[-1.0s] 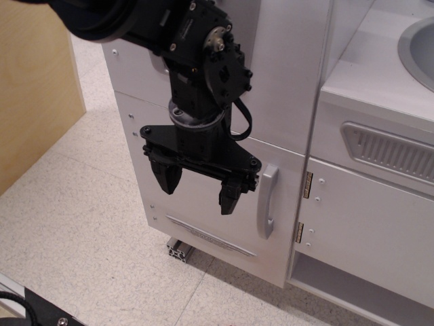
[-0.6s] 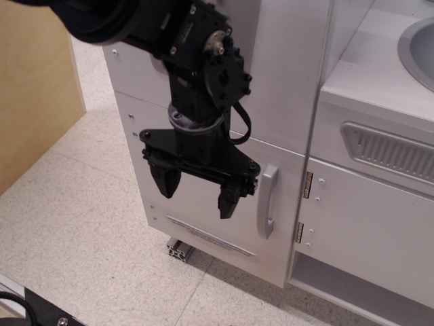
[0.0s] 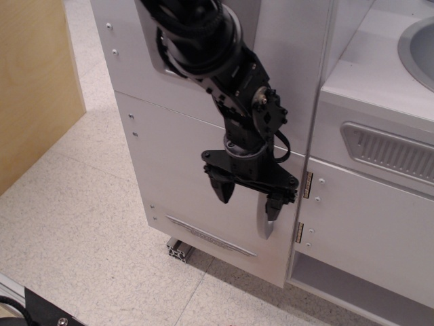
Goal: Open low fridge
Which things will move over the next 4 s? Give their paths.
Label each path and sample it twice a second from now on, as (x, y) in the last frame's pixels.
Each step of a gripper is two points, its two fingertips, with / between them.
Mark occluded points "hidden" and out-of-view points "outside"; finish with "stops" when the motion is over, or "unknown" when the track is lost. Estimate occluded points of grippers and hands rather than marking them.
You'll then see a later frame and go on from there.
white lower fridge door: (210, 191) (210, 191) (209, 193) (203, 199) (197, 206) (197, 206) (197, 206) (154, 221) (112, 236)
black robot gripper: (225, 203)/(271, 220) (239, 197)/(278, 212) (245, 206)/(264, 214) (219, 211)/(237, 219) (180, 205)/(203, 216) (208, 163)/(254, 177) (239, 161)/(283, 176) (194, 181)/(236, 200) (150, 200)/(188, 225)

